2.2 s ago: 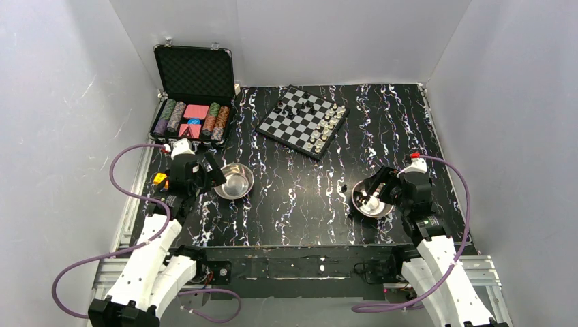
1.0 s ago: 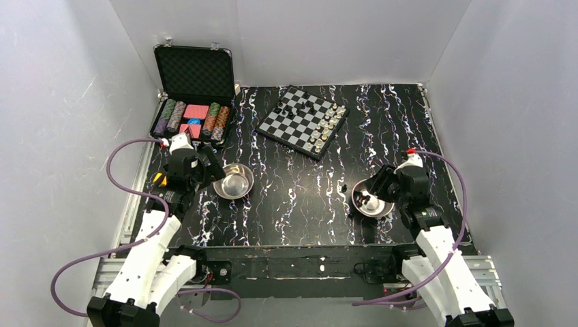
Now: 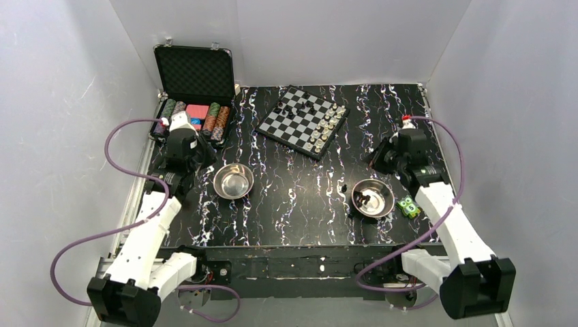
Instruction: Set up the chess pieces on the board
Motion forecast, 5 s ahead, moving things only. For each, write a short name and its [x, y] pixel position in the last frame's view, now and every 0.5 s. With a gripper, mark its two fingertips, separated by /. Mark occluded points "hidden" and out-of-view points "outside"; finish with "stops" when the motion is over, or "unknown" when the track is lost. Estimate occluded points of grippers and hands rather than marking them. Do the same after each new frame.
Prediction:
chessboard: [303, 122] [303, 122] [303, 122] [303, 122] [303, 122] [303, 122] [303, 122] [302, 124] [301, 126] [294, 137] [291, 145]
black pawn: [306, 96] [306, 96] [306, 96] [306, 96] [306, 96] [306, 96] [306, 96] [306, 97] [306, 99] [299, 108] [296, 115]
black chess piece: [308, 107] [308, 107] [308, 107] [308, 107] [308, 107] [308, 107] [308, 107] [307, 109] [306, 111] [300, 120] [297, 126]
left gripper: [208, 166]/[216, 161] [225, 132]/[232, 125] [241, 122]/[248, 116] [245, 123]/[251, 116] [246, 125]/[253, 118] [247, 126]/[254, 119] [249, 126]/[256, 120] [251, 128]/[258, 121] [253, 130]/[260, 123] stops
right gripper: [366, 161]/[373, 168] [371, 114]/[377, 120] [370, 99]/[376, 104] [362, 103]/[367, 109] [355, 106]/[361, 112] [350, 107]/[355, 113] [348, 107]/[353, 114] [348, 111]/[353, 117] [348, 115]/[352, 120] [342, 121]/[346, 127] [340, 126]/[345, 131]

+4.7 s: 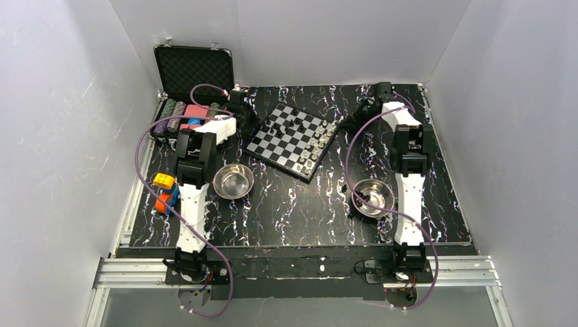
chessboard: [292, 142] [291, 146] [291, 147] [291, 150] [289, 159] [286, 168] [286, 174] [288, 178] [289, 183] [288, 187] [289, 192]
black pawn: [295, 112] [297, 116] [298, 117] [299, 119] [301, 129] [304, 140] [307, 148] [310, 153] [313, 158] [315, 164] [316, 170]
black chess piece: [297, 124] [297, 128] [298, 129] [299, 131] [298, 142] [297, 152] [298, 159] [301, 164] [303, 168] [303, 174] [305, 182]
left gripper: [253, 133]/[260, 126] [254, 134]/[261, 127] [254, 134]/[261, 128] [254, 135]/[262, 129] [257, 136]/[264, 132] [261, 141]/[269, 136] [266, 144]/[273, 140] [270, 148]/[277, 144] [273, 151]/[280, 147] [276, 153]/[283, 150] [282, 158]/[289, 155]
right gripper: [340, 124]/[344, 129] [340, 127]/[345, 132] [340, 128]/[345, 134] [339, 132]/[344, 139] [338, 149]/[342, 155] [334, 164]/[339, 170] [333, 174]/[338, 179] [333, 179]/[338, 184] [333, 184]/[339, 188] [332, 192]/[338, 196] [331, 199]/[338, 203]

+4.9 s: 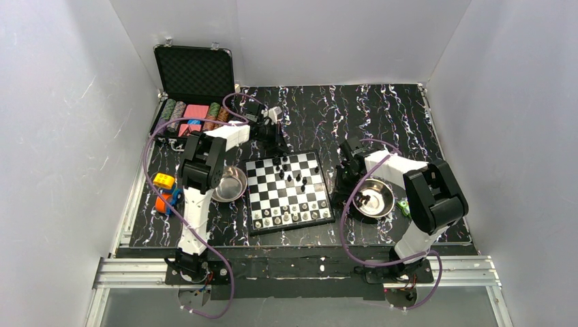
black pawn: [316, 169] [317, 174] [319, 178] stops
left gripper: [281, 157]/[288, 154] [284, 159]/[292, 156] [287, 160]/[295, 158] [287, 158]/[295, 156] [275, 145]/[284, 142] [248, 157]/[256, 153] [225, 167]/[234, 164] [228, 172]/[237, 169] stops
right gripper: [331, 199]/[338, 202] [331, 202]/[338, 205] [331, 205]/[338, 208] [333, 201]/[340, 204] [339, 182]/[347, 183] [343, 181]/[350, 183] [345, 181]/[353, 184] [343, 183]/[350, 186] stops

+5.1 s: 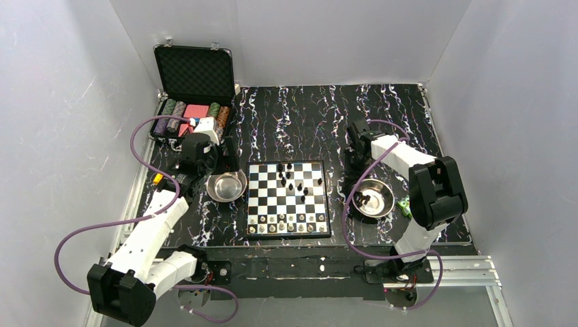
black chess piece: [344, 188] [340, 164] [321, 162] [303, 160] [298, 163] stops
right gripper: [342, 185]/[347, 188] [338, 162]/[342, 164] [320, 160]/[324, 162] [301, 158]/[305, 160] [297, 161]/[301, 162] [296, 163]/[301, 165] [296, 163]/[301, 165] [295, 163]/[301, 165] [297, 157]/[304, 159] [314, 164]/[322, 166] [319, 176]/[327, 178]

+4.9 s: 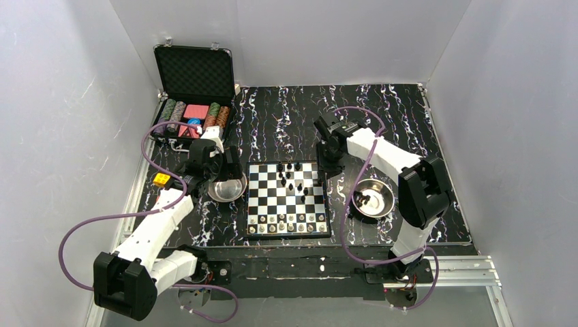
right gripper: [320, 176]/[327, 178] [318, 178]/[325, 180] [317, 180]/[323, 182] [318, 179]/[322, 181] [317, 176]/[321, 177] [315, 172]/[320, 174] [314, 171]/[320, 173] [314, 168]/[321, 170] [306, 179]/[314, 181] [304, 187]/[311, 188] [303, 189]/[310, 191]

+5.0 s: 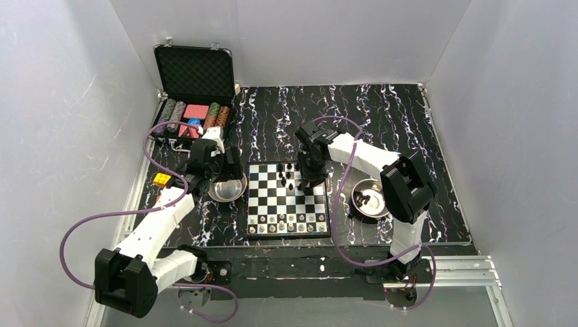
black chess piece: [306, 191] [306, 191] [304, 184] [312, 166] stops
right gripper: [303, 189]/[310, 191] [304, 189]/[309, 191] [303, 182]/[307, 184] [310, 164]/[315, 166] stops

